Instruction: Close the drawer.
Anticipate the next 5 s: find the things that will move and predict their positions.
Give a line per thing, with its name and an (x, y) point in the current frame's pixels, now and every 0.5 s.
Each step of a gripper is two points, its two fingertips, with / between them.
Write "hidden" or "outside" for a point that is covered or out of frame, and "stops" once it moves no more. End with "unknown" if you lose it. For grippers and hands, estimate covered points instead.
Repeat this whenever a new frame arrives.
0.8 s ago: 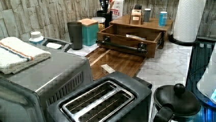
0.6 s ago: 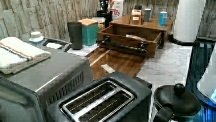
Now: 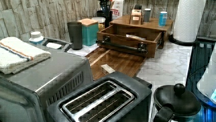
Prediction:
wooden drawer with black handle: (130, 39) (130, 39) (130, 39) (130, 39) (130, 39) (130, 39) (130, 39) (133, 36) (136, 33) (139, 31) (140, 30)
black robot gripper: (105, 13)/(106, 13) (105, 23)/(107, 23) (107, 36)/(109, 36) (106, 41)/(108, 42) (109, 49)/(111, 49) (116, 56)/(118, 56) (119, 57)/(121, 57) (120, 51)/(122, 51) (121, 44)/(123, 44) (125, 39)/(127, 39) (126, 38)/(128, 38)

